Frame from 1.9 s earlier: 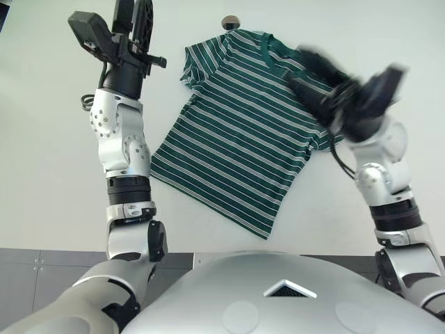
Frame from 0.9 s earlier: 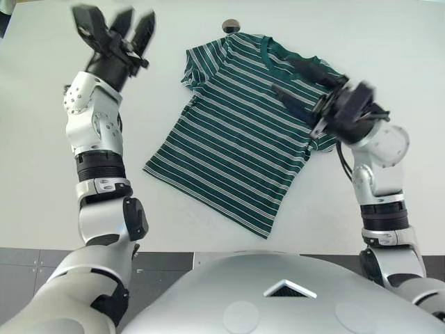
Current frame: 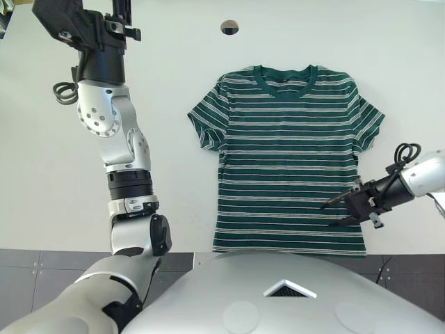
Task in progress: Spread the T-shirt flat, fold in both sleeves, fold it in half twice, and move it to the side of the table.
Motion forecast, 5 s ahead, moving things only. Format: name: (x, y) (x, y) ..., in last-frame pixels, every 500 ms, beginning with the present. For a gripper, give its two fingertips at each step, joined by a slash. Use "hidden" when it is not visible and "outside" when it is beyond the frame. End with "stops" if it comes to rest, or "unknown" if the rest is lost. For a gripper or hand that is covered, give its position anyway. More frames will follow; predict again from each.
left gripper: (117, 0)/(129, 0) (177, 92)/(193, 94) (187, 115)/(200, 116) (195, 112)/(199, 113) (198, 114)/(201, 116) (203, 102)/(206, 105) (214, 95)/(217, 98) (235, 94)/(238, 97) (259, 83)/(263, 86) (231, 35)/(242, 32) (231, 31)/(236, 31)
right gripper: (329, 225)/(321, 207) (313, 169)/(310, 143) (306, 171)/(304, 144) (303, 168)/(302, 143) (300, 164)/(301, 139) (299, 160)/(299, 136) (308, 146)/(310, 123) (330, 116)/(338, 98) (361, 104)/(378, 92) (369, 109)/(388, 102) (374, 110)/(380, 106)

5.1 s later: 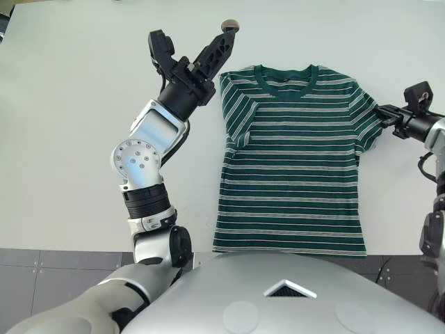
green striped T-shirt: (291, 160) (291, 160) (289, 161) (286, 163) (286, 163) (284, 156) (282, 138) (282, 138) (281, 138) (280, 139) (277, 146)
left gripper: (231, 31)/(235, 31) (229, 31)/(233, 31) (230, 27)/(235, 27) (228, 30)/(232, 30) (227, 29)/(232, 29) (218, 26)/(222, 26) (193, 30)/(210, 31) (184, 120)/(195, 141) (207, 189)/(203, 204) (225, 196)/(222, 209) (223, 208)/(222, 211)
right gripper: (375, 110)/(378, 106) (371, 97)/(373, 93) (327, 106)/(330, 102) (313, 103)/(316, 99) (292, 95)/(296, 91) (280, 99)/(282, 86) (244, 62)/(248, 38) (344, 160)/(348, 140) (360, 214)/(359, 199) (342, 218)/(340, 205) (342, 217)/(342, 213)

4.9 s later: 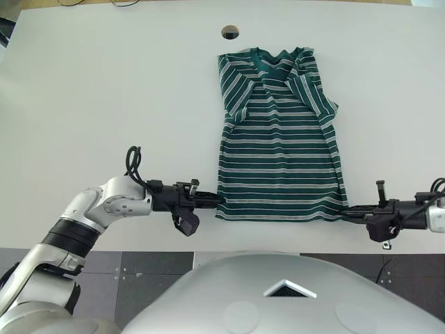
green striped T-shirt: (280, 139) (266, 171) (261, 129) (255, 121) (253, 118) (253, 118) (255, 134) stops
left gripper: (226, 200)/(225, 202) (211, 241)/(209, 246) (182, 106)/(183, 111) (164, 88)/(171, 92) (195, 85)/(202, 100) (242, 141)/(241, 152) (227, 100)/(227, 105) (191, 80)/(195, 100) (203, 115)/(203, 133) (214, 150)/(212, 166) (222, 171)/(220, 178)
right gripper: (339, 216)/(339, 212) (353, 221)/(353, 214) (324, 93)/(326, 86) (318, 70)/(327, 58) (302, 71)/(312, 50) (292, 103)/(294, 85) (263, 189)/(252, 168) (303, 168)/(301, 145) (297, 168)/(294, 148) (292, 168)/(286, 151) (284, 165)/(282, 162)

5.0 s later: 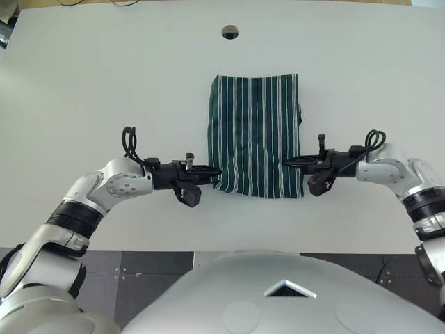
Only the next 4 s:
green striped T-shirt: (254, 136) (249, 156) (255, 162) (248, 147) (246, 144) (248, 142) (296, 132) (355, 120) (415, 108)
left gripper: (222, 171)/(220, 178) (221, 205)/(220, 212) (203, 173)/(203, 184) (191, 127)/(196, 136) (167, 99)/(175, 103) (163, 81)/(171, 85) outside outside outside
right gripper: (284, 165)/(282, 162) (291, 181)/(289, 171) (300, 170)/(300, 159) (288, 135)/(293, 121) (260, 118)/(265, 94) (234, 133)/(236, 114) outside outside outside

